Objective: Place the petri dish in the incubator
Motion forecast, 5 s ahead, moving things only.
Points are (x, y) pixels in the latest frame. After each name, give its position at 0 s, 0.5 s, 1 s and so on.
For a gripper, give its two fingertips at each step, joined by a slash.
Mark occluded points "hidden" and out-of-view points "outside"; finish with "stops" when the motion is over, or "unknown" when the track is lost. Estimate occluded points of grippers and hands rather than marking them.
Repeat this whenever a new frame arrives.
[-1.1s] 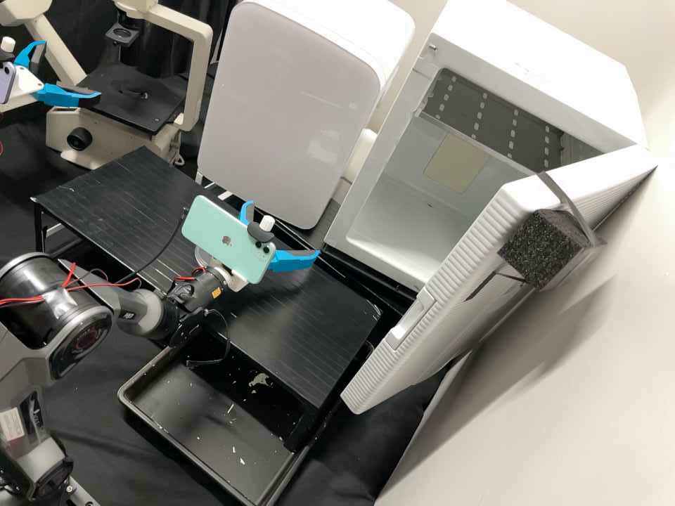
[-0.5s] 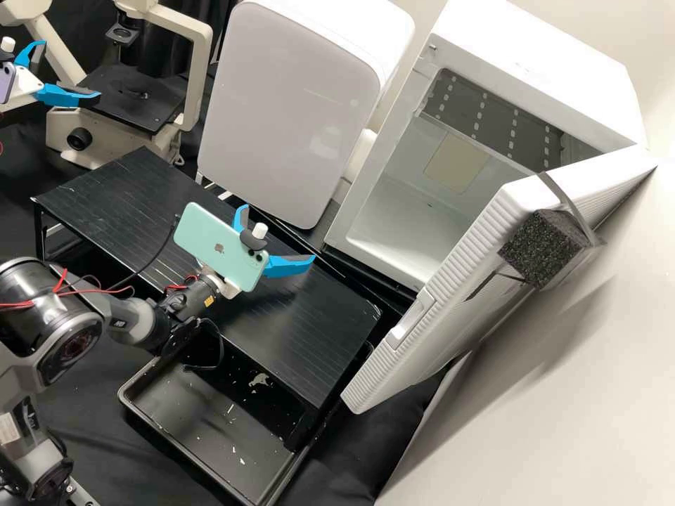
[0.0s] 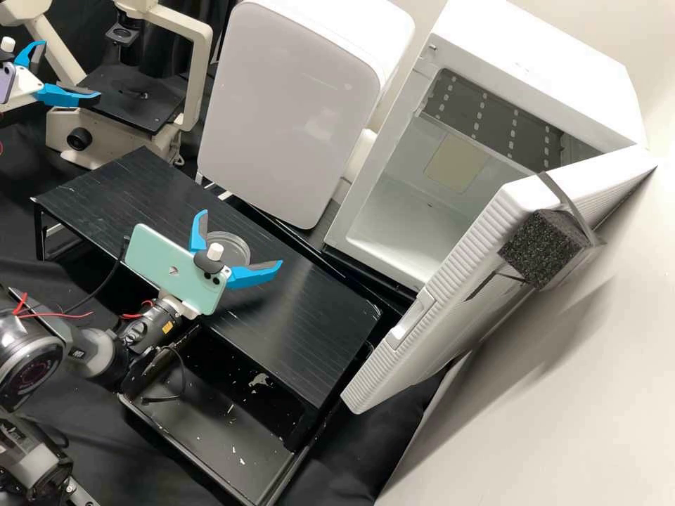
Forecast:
clear petri dish: (223, 254) (223, 254) (223, 254) (223, 254) (224, 254) (226, 254) (229, 254) (240, 258) (298, 276) (384, 280) (400, 255)
right gripper: (207, 210)/(283, 261) (195, 222)/(270, 273) (176, 222)/(255, 265) (187, 226)/(266, 271) (196, 227)/(269, 269) (201, 226)/(269, 265) (206, 227)/(266, 260) (220, 231)/(277, 265) (285, 246)/(334, 291) (374, 247)/(416, 301) (385, 222)/(430, 268)

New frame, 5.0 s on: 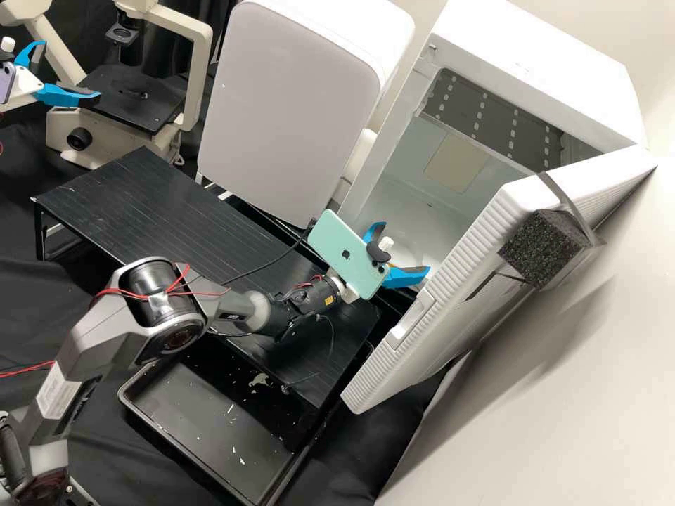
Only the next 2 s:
clear petri dish: (400, 255) (413, 249) stops
right gripper: (385, 222)/(430, 268) (402, 219)/(443, 265) (398, 217)/(442, 269) (382, 226)/(428, 291) (367, 240)/(411, 315)

